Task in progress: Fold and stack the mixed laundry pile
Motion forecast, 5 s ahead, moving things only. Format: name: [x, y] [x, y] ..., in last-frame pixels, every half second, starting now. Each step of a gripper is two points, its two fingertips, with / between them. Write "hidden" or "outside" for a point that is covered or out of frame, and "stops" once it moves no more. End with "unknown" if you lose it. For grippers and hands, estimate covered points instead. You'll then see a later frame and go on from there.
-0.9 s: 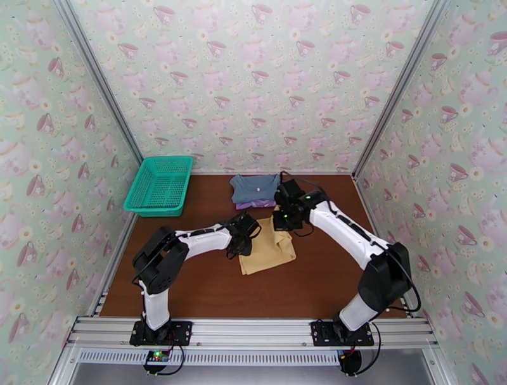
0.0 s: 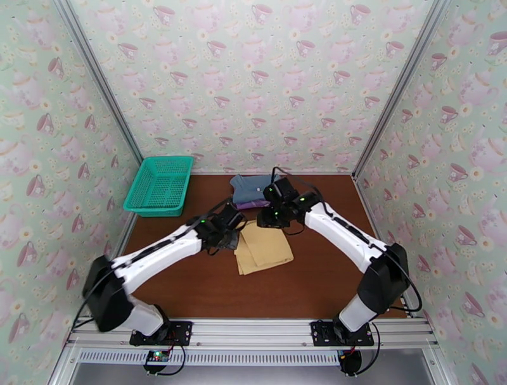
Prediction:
left gripper: [240, 242]/[237, 235] [240, 244]/[238, 238] [241, 244]/[239, 240] [244, 249]/[242, 245] [247, 254]/[245, 250] [250, 257]/[247, 253] [251, 257]/[248, 252] [252, 259]/[248, 251] [245, 256]/[238, 244] [251, 256]/[244, 244] [255, 243]/[252, 239]
right gripper: [259, 224]/[264, 217] [250, 247]/[254, 239] [250, 250]/[253, 244] [251, 252]/[253, 247] [251, 254]/[253, 250] [252, 255]/[254, 251] [253, 255]/[255, 250] [251, 256]/[254, 249] [256, 248]/[260, 235] [283, 237]/[287, 227] [283, 251]/[286, 246]

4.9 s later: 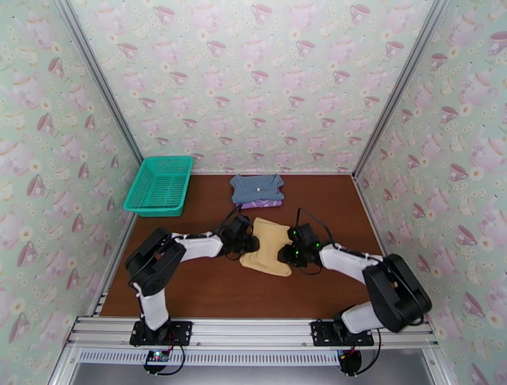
yellow garment: [268, 247] [269, 248] [270, 248] [272, 248] [271, 244] [265, 219] [259, 195] [256, 181] stops
left gripper: [255, 246]/[253, 243] [253, 231]/[244, 221] [256, 253]/[246, 238] [260, 251]/[252, 240] [259, 241]/[257, 238] [253, 217]/[251, 214] [246, 192]/[245, 190] [242, 177]/[239, 174] [225, 174]/[208, 171] [197, 184]/[164, 186] [188, 222]/[156, 227]
right gripper: [282, 255]/[284, 252] [286, 233]/[298, 224] [282, 230]/[290, 218] [283, 237]/[286, 226] [282, 233]/[283, 229] [277, 211]/[278, 208] [272, 190]/[273, 187] [269, 179]/[273, 174] [282, 187]/[300, 180] [305, 204]/[337, 201] [311, 227]/[342, 227]

